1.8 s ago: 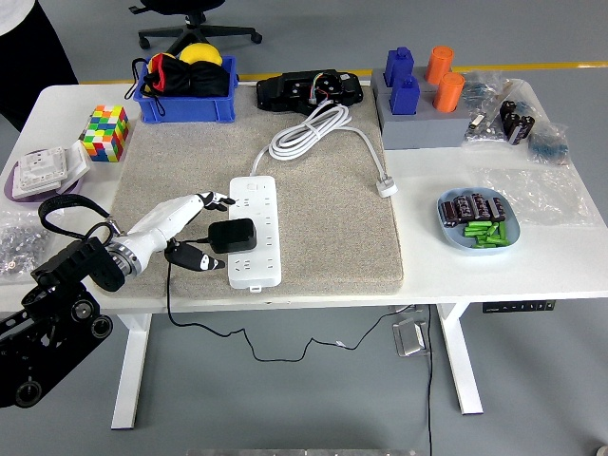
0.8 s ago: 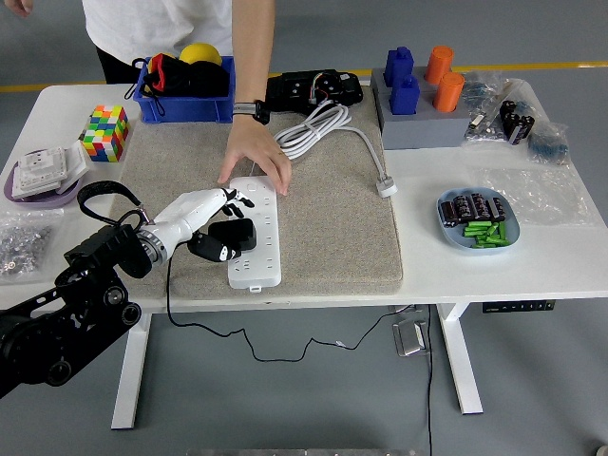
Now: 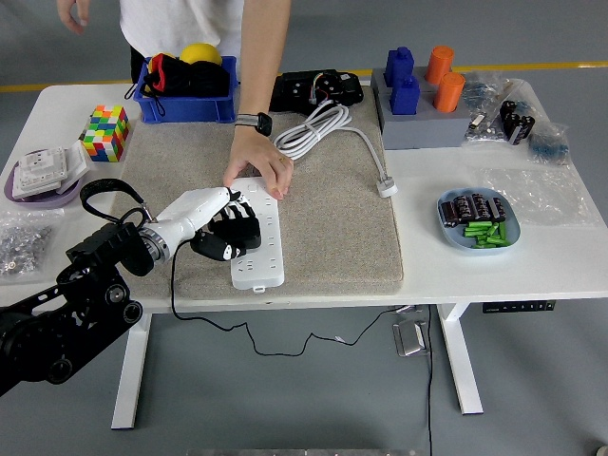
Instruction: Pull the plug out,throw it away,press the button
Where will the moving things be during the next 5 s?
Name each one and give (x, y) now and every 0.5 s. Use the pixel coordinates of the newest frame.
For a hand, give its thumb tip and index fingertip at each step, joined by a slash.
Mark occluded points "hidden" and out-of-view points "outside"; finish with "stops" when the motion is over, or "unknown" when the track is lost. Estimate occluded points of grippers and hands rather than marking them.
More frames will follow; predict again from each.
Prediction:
black power adapter plug: (237, 233) (233, 200) (204, 194) (198, 198) (197, 200) (195, 205) (182, 214) (181, 214) (181, 214) (181, 214) hidden
white and black robot hand: (244, 251)/(254, 216) (242, 219)/(248, 182) (215, 211)/(218, 176) (209, 215)/(211, 181) (207, 218)/(209, 184) (210, 219)/(212, 181) (218, 217)/(221, 161) (242, 212)/(249, 166) (250, 200)/(258, 178) (249, 203)/(258, 185) (249, 204)/(257, 186)
human hand on the left: (85, 25)/(79, 32) (91, 25)/(87, 33) (100, 27)/(96, 35) (102, 29)/(97, 37) (99, 31)/(96, 39) (98, 32)/(94, 41) (97, 34)/(93, 42) (98, 35)/(94, 44) (99, 35)/(95, 44) (101, 35)/(97, 45) (104, 37)/(100, 47)
human hand with watch on the right: (226, 184)/(275, 196) (233, 179)/(275, 197) (247, 174)/(278, 186) (248, 174)/(278, 186) (248, 174)/(278, 186) (248, 174)/(278, 186) (248, 174)/(278, 186) (248, 174)/(278, 186) (248, 174)/(278, 186) (250, 175)/(279, 188) (252, 177)/(280, 191)

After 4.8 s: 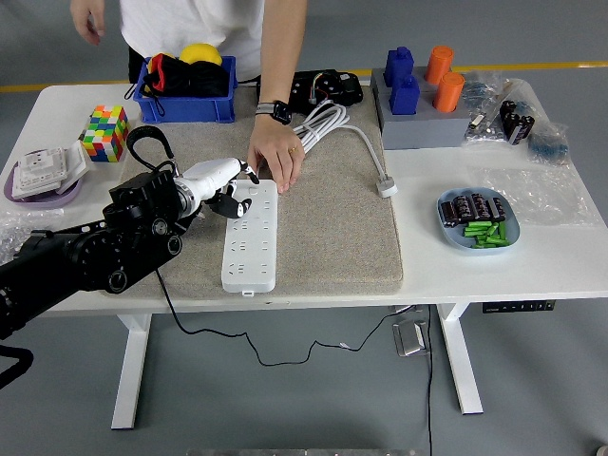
black power adapter plug: hidden hidden hidden (181, 214) (181, 214) (181, 217) (179, 238) stops
white power strip: (251, 236) (251, 236) (253, 236) (254, 236) (254, 236) (255, 239) (255, 261) stops
white table: (299, 197) (299, 197) (299, 197) (299, 197) (299, 197) (300, 199) (302, 219) stops
white and black robot hand: (250, 201)/(258, 183) (247, 207)/(256, 189) (254, 202)/(262, 186) (259, 184)/(268, 165) (238, 142)/(244, 122) (198, 156)/(190, 130) (170, 161)/(160, 137) (145, 155)/(134, 132) (135, 152)/(123, 129) (146, 161)/(135, 138) (153, 166)/(143, 143)
human hand on the left: (102, 35)/(98, 45) (108, 41)/(104, 51) (112, 46)/(107, 56) (123, 51)/(119, 62) (172, 66)/(163, 76) (183, 74)/(169, 84) (177, 85)/(163, 94) (133, 22)/(129, 33) outside outside outside
human hand with watch on the right: (253, 177)/(280, 191) (252, 177)/(280, 191) (252, 177)/(281, 191) (251, 177)/(281, 191) (357, 33)/(369, 38) (336, 81)/(365, 85) (338, 91)/(367, 95) (319, 73)/(334, 79) (90, 61)/(100, 61) outside outside

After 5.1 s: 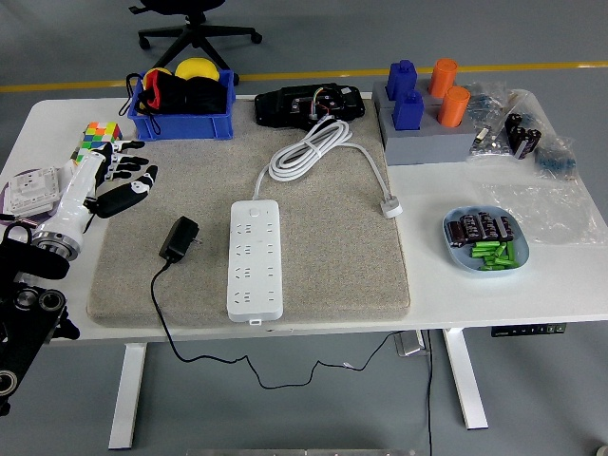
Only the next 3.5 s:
white and black robot hand: (155, 167)/(144, 143) (157, 164)/(146, 141) (159, 156)/(148, 131) stops

